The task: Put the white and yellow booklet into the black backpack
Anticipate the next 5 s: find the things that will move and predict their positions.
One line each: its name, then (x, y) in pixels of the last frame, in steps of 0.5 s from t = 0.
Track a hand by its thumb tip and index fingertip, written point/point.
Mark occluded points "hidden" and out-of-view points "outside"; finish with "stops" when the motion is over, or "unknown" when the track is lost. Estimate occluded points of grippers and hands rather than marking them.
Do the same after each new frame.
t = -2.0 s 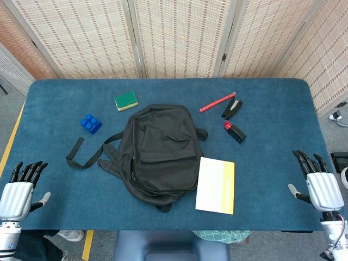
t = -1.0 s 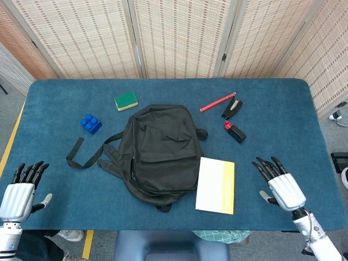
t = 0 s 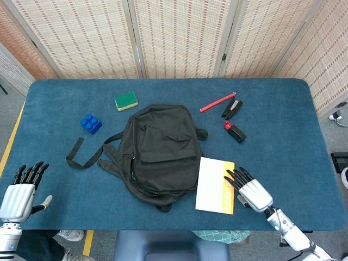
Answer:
white and yellow booklet: (215, 185) (215, 185) (214, 184) (208, 180) (204, 179) (204, 181) (205, 182) (208, 180) (217, 171) (235, 152) (249, 141)
left robot hand: (52, 196)/(49, 164) (52, 196)/(49, 164) (52, 196)/(49, 164) (51, 196)/(48, 164) (51, 196)/(48, 165) (51, 197)/(48, 165) (53, 197)/(50, 165) (55, 195)/(53, 163) (61, 190)/(63, 158) (84, 182)/(92, 152) (120, 185)/(135, 159)
right robot hand: (238, 196)/(224, 177) (235, 195)/(221, 177) (233, 194)/(218, 175) (227, 190)/(212, 172) (219, 187)/(200, 167) (215, 188)/(196, 170) (214, 190)/(202, 176) (217, 187)/(211, 179) (228, 178)/(224, 172) (246, 164)/(243, 156) (263, 156)/(257, 145)

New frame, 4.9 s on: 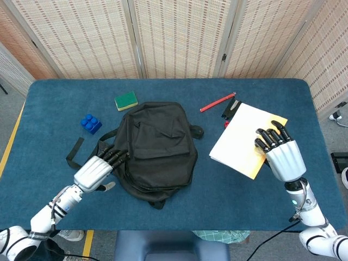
white and yellow booklet: (249, 140) (253, 142) (255, 144) (257, 145) (258, 147) (240, 165) (212, 182) (181, 186) (160, 177) (153, 169) (157, 164)
left robot hand: (115, 183)/(129, 157) (141, 192)/(158, 170) (142, 186)/(153, 165) (146, 181)/(151, 165) (152, 178)/(154, 166) (155, 152)/(154, 142) (155, 131)/(151, 122) (153, 123)/(149, 115) (151, 123)/(148, 115) stops
right robot hand: (262, 156)/(256, 145) (266, 158)/(261, 147) (268, 160)/(263, 148) (269, 161)/(264, 149) (271, 164)/(266, 152) (259, 179)/(252, 169) (231, 191)/(225, 183) (199, 191)/(193, 185) (176, 179)/(171, 175) (168, 171)/(163, 167) (168, 169)/(161, 161)

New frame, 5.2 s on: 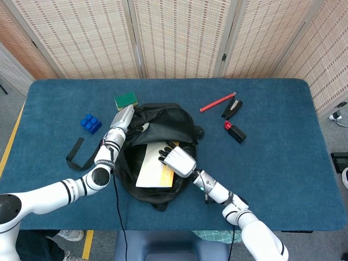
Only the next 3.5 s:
left robot hand: (148, 123)/(145, 115) (148, 123)/(144, 115) (148, 125)/(144, 116) (150, 130)/(146, 120) (145, 136)/(143, 121) (135, 141)/(134, 121) (133, 152)/(130, 122) (123, 147)/(121, 115)
right robot hand: (167, 170)/(159, 159) (169, 169)/(159, 157) (172, 166)/(153, 147) (188, 167)/(169, 148) (212, 172)/(193, 152) (230, 184)/(209, 161) (234, 192)/(212, 169) (246, 182)/(229, 156)

